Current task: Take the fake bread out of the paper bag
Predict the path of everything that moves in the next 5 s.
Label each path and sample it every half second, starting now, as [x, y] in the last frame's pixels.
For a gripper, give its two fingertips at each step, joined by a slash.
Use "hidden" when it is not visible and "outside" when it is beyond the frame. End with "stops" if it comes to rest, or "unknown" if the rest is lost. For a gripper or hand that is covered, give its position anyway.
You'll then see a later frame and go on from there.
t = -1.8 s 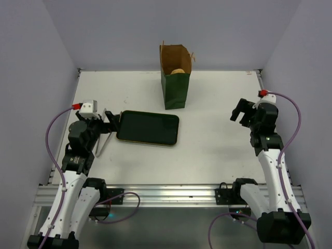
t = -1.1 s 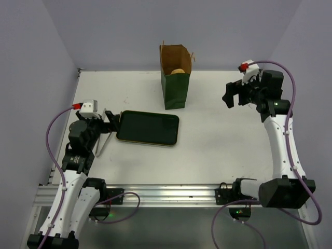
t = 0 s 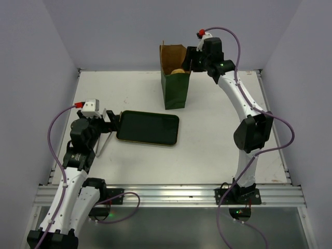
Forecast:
green paper bag: [175, 77] [176, 76] [182, 74] [207, 88] [220, 99] [211, 104] [207, 109] stops
ring-shaped fake bread: [178, 76] [179, 75] [185, 73] [207, 88] [218, 101] [211, 108] [209, 116] stops
small fake bread roll: hidden hidden hidden hidden [223, 96] [215, 100] [211, 105] stops
robot's left gripper: [100, 115]/[118, 115] [100, 115]/[118, 115] [100, 115]/[118, 115] [101, 116]/[119, 116] [101, 118]/[119, 118] [89, 119]/[109, 119] [95, 128]/[113, 131] [97, 132]/[113, 137] [96, 137]/[112, 141] [99, 137]/[110, 140] [102, 135]/[103, 136]
robot's right gripper: [183, 65]/[193, 65] [188, 65]/[190, 65] [195, 59]/[195, 59] [231, 67]/[232, 67] [232, 92]/[232, 92] [214, 100]/[215, 100] stops

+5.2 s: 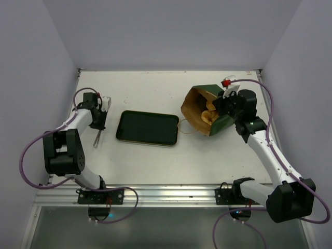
metal tongs: [103, 122] [109, 99] [124, 101] [136, 101] [147, 120] [160, 138] [175, 141] [185, 130] [189, 126] [191, 123] [192, 123]
robot's left gripper: [101, 128]/[103, 129] [112, 105]/[114, 105] [122, 106]/[126, 106] [132, 104]/[137, 105] [143, 123]/[146, 125] [157, 143]/[160, 145] [172, 144]/[175, 145] [182, 134]/[185, 135] [184, 130]/[188, 131] [186, 127]/[191, 128] [186, 127]/[191, 128]
robot's right gripper: [214, 101]/[214, 101] [215, 101]/[216, 101] [218, 100]/[219, 100] [219, 100]/[219, 100] [220, 103]/[220, 103] [218, 108]/[218, 107] [217, 108]/[218, 108] stops

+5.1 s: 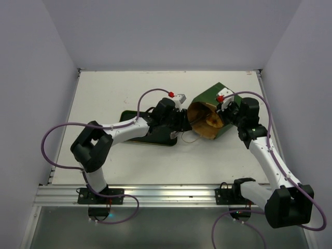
metal tongs: [192, 123] [193, 124] [193, 126] [191, 127] [193, 124] [187, 127] [181, 124] [170, 125] [148, 124] [145, 129] [144, 130]
ring-shaped fake bread: [215, 119] [215, 119] [215, 119] [215, 119] [216, 119] [213, 121] [209, 118] [198, 119] [175, 113] [168, 120] [166, 122]
small fake bread roll: hidden hidden hidden hidden [214, 108] [217, 110] [220, 111] stops
robot's left gripper: [186, 127]/[191, 128] [188, 129]/[193, 130] [188, 130]/[194, 131] [189, 132]/[193, 133] [190, 127]/[193, 127] [184, 129]/[187, 130] [178, 127]/[181, 128] [167, 128]/[170, 129] [145, 128]/[148, 128] [141, 133]/[144, 134] [141, 133]/[144, 134]
robot's right gripper: [216, 110]/[216, 110] [215, 110]/[216, 110] [215, 110]/[216, 110] [216, 110]/[216, 110] [218, 108]/[218, 108] [220, 107]/[220, 106] [221, 106]/[222, 106] stops

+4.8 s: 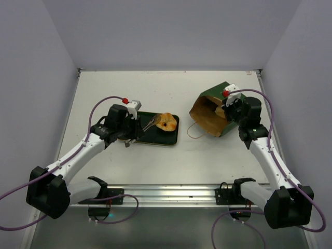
metal tongs: [144, 130] [143, 130] [141, 128] [146, 127] [160, 134] [174, 136] [184, 133] [193, 130] [197, 128] [200, 127] [201, 126]
robot's left gripper: [141, 133]/[144, 134] [140, 133]/[144, 134] [136, 132]/[142, 134] [140, 129]/[145, 131] [155, 142]/[158, 144] [171, 141]/[174, 142] [184, 138]/[187, 138] [190, 135]/[194, 133] [194, 134]/[197, 131] [196, 133]/[199, 130] [197, 131]/[200, 128]
robot's right gripper: [223, 105]/[224, 105] [223, 105]/[224, 105] [223, 105]/[224, 105] [223, 106]/[223, 105] [220, 109]/[220, 108] [218, 111]/[218, 111] stops

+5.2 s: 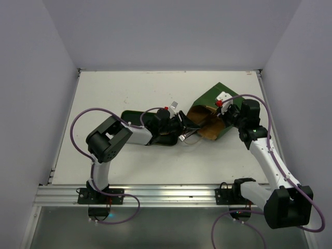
metal tongs: [201, 126] [202, 125] [200, 126] [195, 130] [188, 135] [179, 138] [161, 135] [146, 135] [136, 132] [132, 133] [132, 135]
small fake bread roll: [218, 114] [219, 114] [218, 115] [215, 118] [211, 121] [204, 123] [186, 115] [166, 115] [150, 112] [143, 114] [143, 117]
robot's left gripper: [197, 131]/[200, 127] [198, 131]/[200, 128] [198, 131]/[200, 129] [193, 135]/[195, 134] [189, 137]/[190, 136] [179, 143]/[180, 142] [159, 139]/[160, 139] [144, 139]/[146, 138] [133, 134]/[136, 133] [131, 136]/[133, 135] [132, 139]/[134, 138]

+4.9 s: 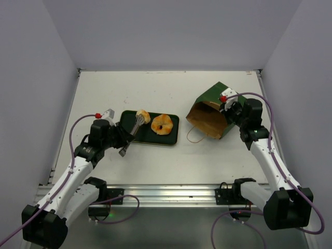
metal tongs: [132, 135] [133, 135] [133, 134] [133, 133] [136, 132] [148, 134] [165, 138] [183, 130] [189, 123] [192, 122] [196, 118]
robot's left gripper: [131, 139]/[134, 137] [132, 139]/[135, 138] [130, 139]/[136, 137] [130, 137]/[136, 135] [132, 134]/[135, 133] [147, 142]/[149, 142] [162, 152]/[164, 153] [183, 131]/[186, 132] [183, 126]/[189, 127] [185, 127]/[192, 127] [188, 123]/[195, 123]
robot's right gripper: [220, 109]/[221, 108] [220, 109]/[221, 108] [220, 109]/[221, 108] [220, 109]/[221, 108] [220, 109]/[221, 108] [218, 115]/[218, 115] [216, 116]/[217, 115] [216, 116]/[216, 115] [216, 113]/[216, 113] stops

